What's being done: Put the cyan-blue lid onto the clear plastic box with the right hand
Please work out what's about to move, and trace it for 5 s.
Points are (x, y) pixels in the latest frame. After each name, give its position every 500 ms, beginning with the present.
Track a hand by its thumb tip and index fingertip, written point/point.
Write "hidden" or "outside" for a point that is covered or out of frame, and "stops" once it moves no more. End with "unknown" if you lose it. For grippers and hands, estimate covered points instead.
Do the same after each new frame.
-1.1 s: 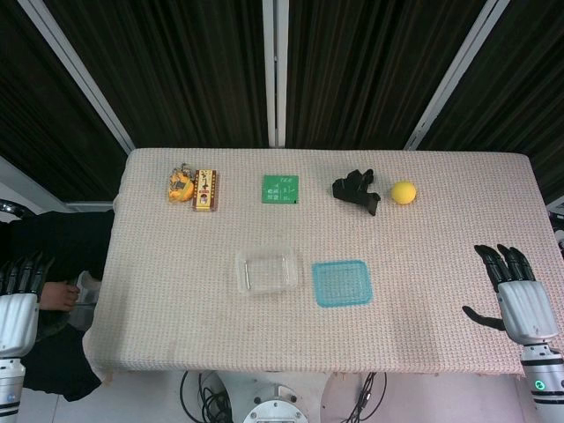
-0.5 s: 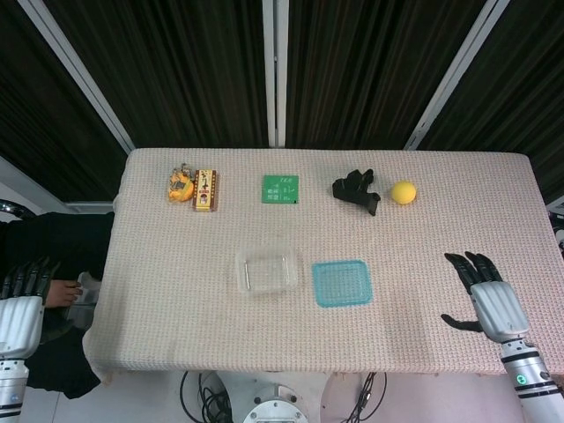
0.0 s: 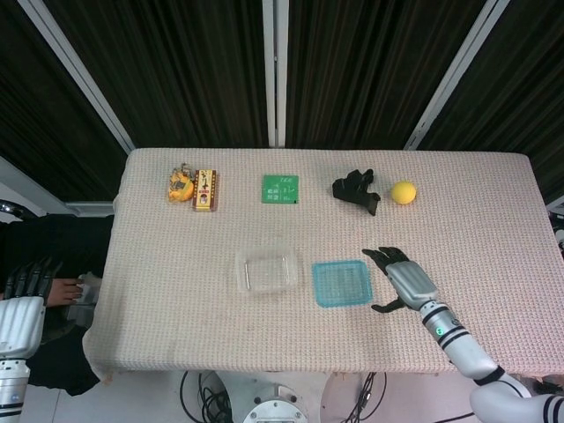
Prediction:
cyan-blue plastic lid: (342, 283) (342, 283) (340, 282) (345, 281) (339, 272) (297, 266) (267, 270) stops
right robot hand: (372, 307)/(363, 250) (345, 308)/(331, 256) (341, 307)/(329, 255) (346, 305)/(334, 255) (340, 297)/(326, 248) (301, 291)/(284, 241) (271, 293)/(255, 246) (268, 291)/(252, 245) (267, 290)/(253, 241) (270, 290)/(253, 237) (270, 295)/(249, 242)
human hand: (82, 281)/(82, 290) (80, 289)/(76, 297) (78, 286)/(76, 294) (78, 287)/(76, 294) (78, 288)/(76, 295) stops

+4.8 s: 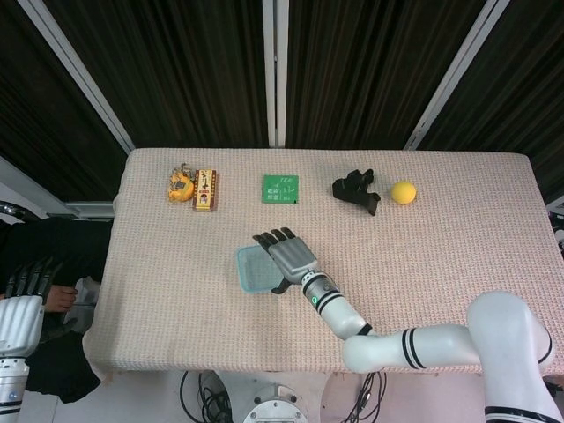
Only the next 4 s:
right robot hand: (272, 291)/(254, 237) (266, 302)/(242, 250) (263, 304)/(238, 253) (265, 309)/(236, 257) (271, 325)/(239, 276) (274, 334)/(241, 286) (287, 301)/(263, 247) (292, 293)/(271, 240) (307, 286)/(290, 230)

